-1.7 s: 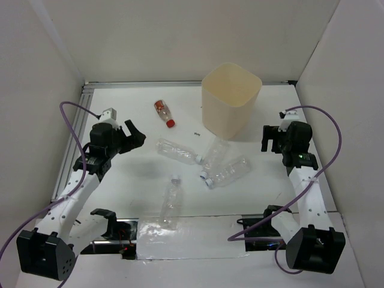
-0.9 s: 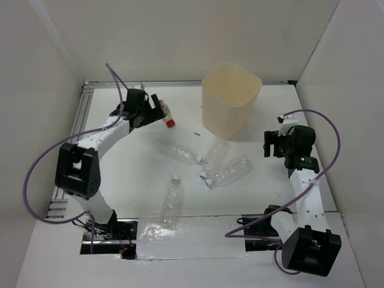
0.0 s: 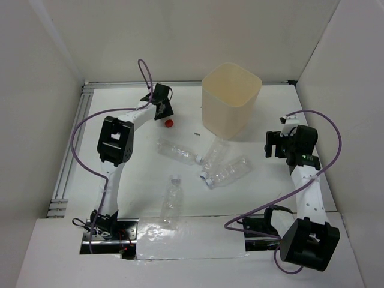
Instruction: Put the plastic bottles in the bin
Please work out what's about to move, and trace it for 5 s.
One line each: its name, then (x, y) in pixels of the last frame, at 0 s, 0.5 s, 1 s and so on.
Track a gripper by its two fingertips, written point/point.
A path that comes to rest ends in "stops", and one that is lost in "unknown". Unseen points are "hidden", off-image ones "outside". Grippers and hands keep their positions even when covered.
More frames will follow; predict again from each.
small bottle with red cap and label: (164, 113) (183, 85) (204, 62) (225, 87) (228, 104) (228, 107) (228, 106) (228, 105) (230, 105) (230, 106) (227, 101)
clear plastic bottle: (172, 202) (172, 202) (172, 202) (172, 202) (172, 202) (172, 202) (172, 202) (172, 202) (167, 201) (165, 201) (175, 187)
clear plastic bottle: hidden hidden hidden hidden hidden (293, 152) (296, 151) (299, 117) (259, 83) (230, 69) hidden
robot's left gripper: (161, 117)/(169, 115) (167, 108)/(177, 106) (202, 68)/(211, 66) (220, 69)/(234, 65) (207, 71)/(224, 68) (159, 125)/(177, 127) (156, 152)/(173, 153) (160, 174)/(178, 175) (157, 195)/(176, 197) (156, 200)/(175, 202) (164, 199)/(176, 200)
robot's right gripper: (265, 147)/(284, 146) (273, 143)/(277, 143) (272, 142)/(283, 142) (270, 146)/(286, 146) (271, 145)/(287, 146) (285, 137)/(301, 141) (287, 150)/(301, 151) (285, 133)/(298, 130) (254, 78)/(266, 71) (221, 71)/(232, 64) (225, 77)/(240, 69)

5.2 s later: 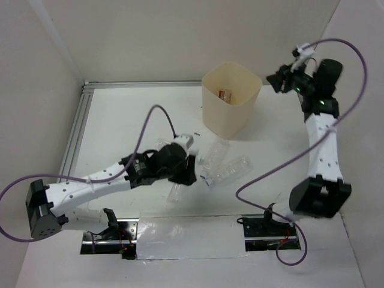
clear plastic bottle: (178, 151) (178, 151) (178, 151) (178, 151) (178, 151) (178, 151) (178, 151) (179, 150) (178, 147) (196, 87) (228, 61)
clear plastic bottle: (182, 176) (213, 92) (225, 71) (233, 87) (238, 99) stops
clear plastic bottle: (229, 172) (229, 172) (229, 172) (228, 172) (227, 167) (222, 120) (217, 80) (226, 96) stops
robot's left gripper: (184, 174)/(196, 178) (218, 76)/(229, 76) (222, 64)/(237, 60) (214, 74)/(232, 71) (164, 141)/(182, 134) (165, 158)/(180, 145) (171, 159)/(185, 147) (176, 157)/(188, 146) (183, 152)/(188, 148) (193, 100)/(202, 97) (221, 68)/(238, 66)
robot's right gripper: (266, 77)/(275, 72) (256, 147)/(257, 146) (247, 177)/(250, 156) (240, 180)/(235, 160) (236, 173)/(233, 166) (230, 136)/(230, 122) (221, 93)/(229, 79) (236, 87)/(251, 70) (243, 109)/(252, 95) (246, 144)/(246, 144) (241, 164)/(250, 144)

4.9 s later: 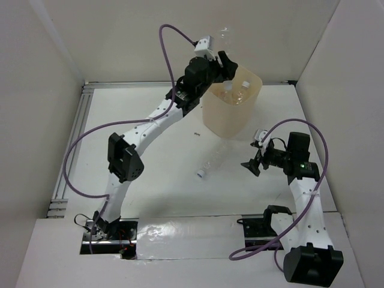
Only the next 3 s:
clear plastic bottle: (226, 58) (239, 87) (244, 91) stops
clear plastic bottle: (216, 158) (216, 158) (216, 158) (200, 141) (194, 105) (216, 83) (224, 83)
robot's left gripper: (222, 65)/(236, 64) (208, 72)/(228, 72) (145, 149)/(164, 147) (140, 166)/(157, 163) (139, 166)/(156, 162) (143, 165)/(161, 162) (150, 160)/(168, 159)
robot's right gripper: (241, 163)/(250, 145) (234, 175)/(235, 153) (218, 173)/(209, 155) (208, 164)/(201, 154) (174, 116)/(174, 100) (209, 76)/(220, 62) (234, 70)/(249, 60)

